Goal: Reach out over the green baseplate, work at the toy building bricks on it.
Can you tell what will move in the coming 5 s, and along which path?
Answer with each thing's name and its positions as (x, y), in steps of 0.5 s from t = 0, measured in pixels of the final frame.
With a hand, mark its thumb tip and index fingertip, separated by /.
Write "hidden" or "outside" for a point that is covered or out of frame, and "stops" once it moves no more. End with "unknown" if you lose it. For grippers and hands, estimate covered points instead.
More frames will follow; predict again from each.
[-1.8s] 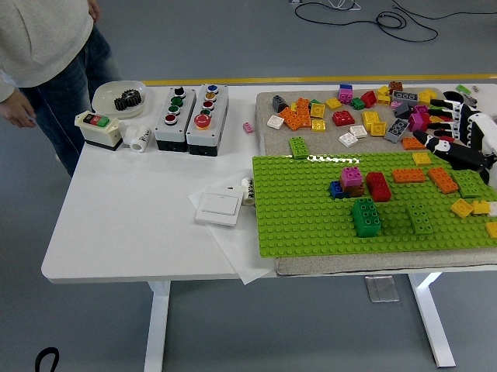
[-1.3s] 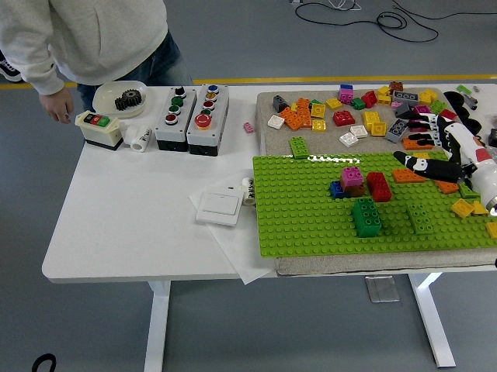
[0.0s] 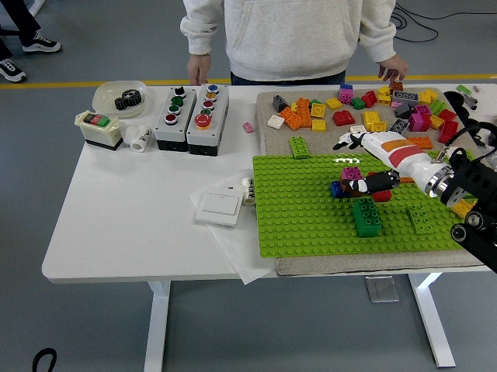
pink, brown and blue brick stack: (347, 184) (347, 184) (347, 184) (348, 184) (347, 181) (348, 169) (357, 157) (361, 173) (363, 193) (365, 198) (367, 199)
white and black robot hand: (341, 182)/(333, 148) (348, 184)/(339, 153) (352, 189)/(344, 160) (351, 187)/(347, 166) (349, 185)/(348, 164) (351, 172)/(352, 153) (360, 159)/(363, 140) (365, 175)/(367, 154) (367, 197)/(366, 174) (369, 200)/(369, 179) (371, 201)/(372, 180)
human hand on the left: (204, 83)/(198, 88) (214, 82)/(202, 84) (204, 87)/(185, 86) stops
human hand on the right: (382, 76)/(392, 82) (380, 82)/(393, 87) (369, 78)/(378, 84) (358, 70)/(362, 81) stops

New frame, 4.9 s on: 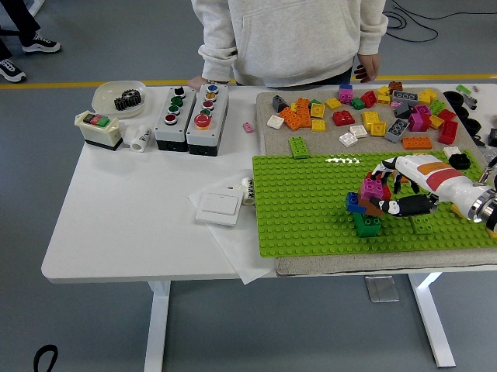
pink, brown and blue brick stack: (367, 198) (369, 202) (370, 204) (367, 202) (365, 204) (366, 199) (372, 182) (379, 171) (369, 186) (362, 205) (366, 208)
white and black robot hand: (370, 200)/(372, 179) (372, 203)/(374, 182) (374, 206)/(374, 185) (370, 205)/(370, 183) (369, 207)/(368, 186) (368, 201)/(370, 180) (373, 183)/(382, 164) (379, 171)/(394, 155) (370, 187)/(380, 169) (364, 207)/(368, 185) (367, 209)/(370, 187)
human hand on the left: (204, 88)/(188, 87) (204, 88)/(188, 87) (204, 88)/(188, 87) (204, 88)/(188, 87) (204, 88)/(188, 87) (204, 88)/(188, 87) (204, 88)/(188, 87) (204, 88)/(188, 87) (239, 74)/(229, 77) (324, 148)/(317, 158) (353, 199)/(353, 216)
human hand on the right: (356, 70)/(361, 81) (356, 70)/(361, 81) (356, 69)/(361, 80) (356, 69)/(361, 80) (355, 69)/(360, 80) (355, 68)/(360, 79) (358, 69)/(363, 77) (381, 73)/(386, 78) (367, 127)/(392, 132) (349, 162)/(383, 171) (347, 164)/(382, 173)

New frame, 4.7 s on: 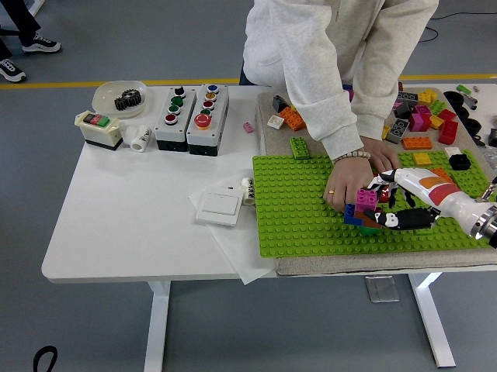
pink, brown and blue brick stack: (363, 210) (368, 206) (368, 199) (361, 192) (357, 189) (350, 191) (352, 191) (355, 193) (356, 196) stops
large dark green brick: (366, 216) (358, 209) (356, 213) stops
white and black robot hand: (364, 212)/(367, 190) (369, 207)/(372, 184) (369, 199)/(372, 177) (362, 191)/(365, 170) (358, 189)/(362, 168) (351, 192)/(353, 170) (353, 193)/(357, 171) (356, 194)/(361, 173) (356, 197)/(361, 176) (357, 200)/(362, 178) (359, 200)/(363, 179)
human hand on the left: (365, 203)/(356, 217) (346, 196)/(350, 215) (342, 203)/(350, 222) (341, 197)/(342, 222) (259, 88)/(263, 95) (206, 82)/(193, 80) (198, 88)/(180, 84) stops
human hand on the right: (350, 162)/(384, 174) (344, 165)/(381, 172) (344, 166)/(381, 172) (344, 166)/(381, 172) (372, 140)/(397, 153) (383, 68)/(406, 71) (370, 72)/(388, 72) (359, 87)/(374, 87) stops

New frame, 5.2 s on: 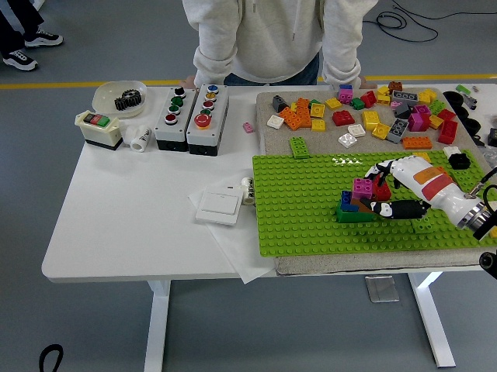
white and black robot hand: (360, 199)/(364, 178) (361, 201)/(364, 179) (362, 205)/(360, 181) (361, 206)/(357, 176) (362, 208)/(357, 164) (359, 206)/(357, 148) (351, 209)/(351, 163) (348, 218)/(348, 175) (347, 224)/(347, 183) (348, 228)/(349, 187) (353, 228)/(355, 186)
human hand on the right: (359, 87)/(374, 87) (359, 87)/(374, 87) (359, 87)/(374, 87) (359, 87)/(374, 87) (359, 87)/(374, 87) (359, 87)/(374, 87) (360, 83)/(375, 84) (368, 62)/(376, 68) (334, 114)/(352, 130) (326, 137)/(347, 156) (326, 137)/(347, 157)

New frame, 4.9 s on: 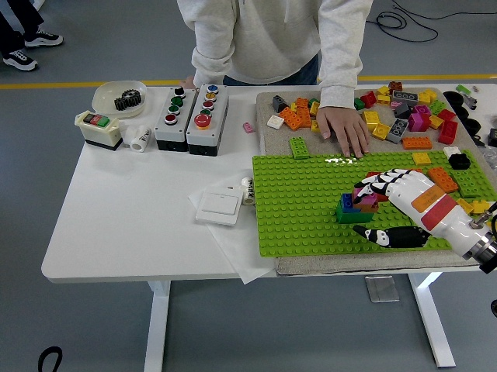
white and black robot hand: (353, 228)/(354, 186) (356, 227)/(357, 187) (356, 228)/(358, 188) (355, 228)/(357, 188) (354, 228)/(356, 189) (355, 230)/(356, 190) (355, 228)/(356, 188) (357, 213)/(360, 172) (390, 172)/(397, 143) (416, 147)/(425, 122) (477, 110)/(450, 110)
human hand on the left: (197, 88)/(180, 84) (197, 88)/(180, 84) (197, 88)/(180, 84) (197, 88)/(180, 84) (197, 88)/(180, 84) (200, 87)/(184, 85) (193, 75)/(182, 79) (107, 29)/(101, 35) outside outside outside
human hand on the right: (326, 137)/(347, 157) (326, 138)/(346, 157) (327, 138)/(346, 157) (327, 139)/(346, 157) (327, 139)/(346, 157) (329, 135)/(347, 155) (319, 105)/(330, 129) (220, 32)/(228, 40) outside outside outside

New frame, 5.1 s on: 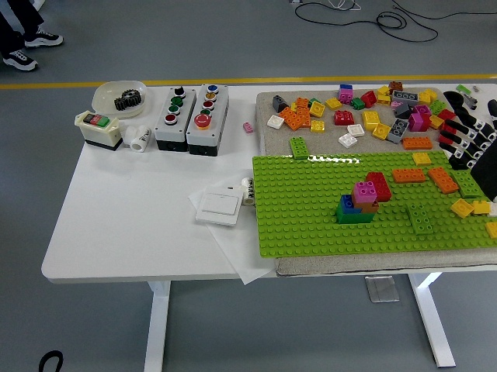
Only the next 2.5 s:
white and black robot hand: (492, 102)/(455, 109) (495, 109)/(458, 109) (495, 116)/(475, 115) (495, 120)/(478, 119) (495, 122)/(481, 121) (495, 124)/(480, 124)

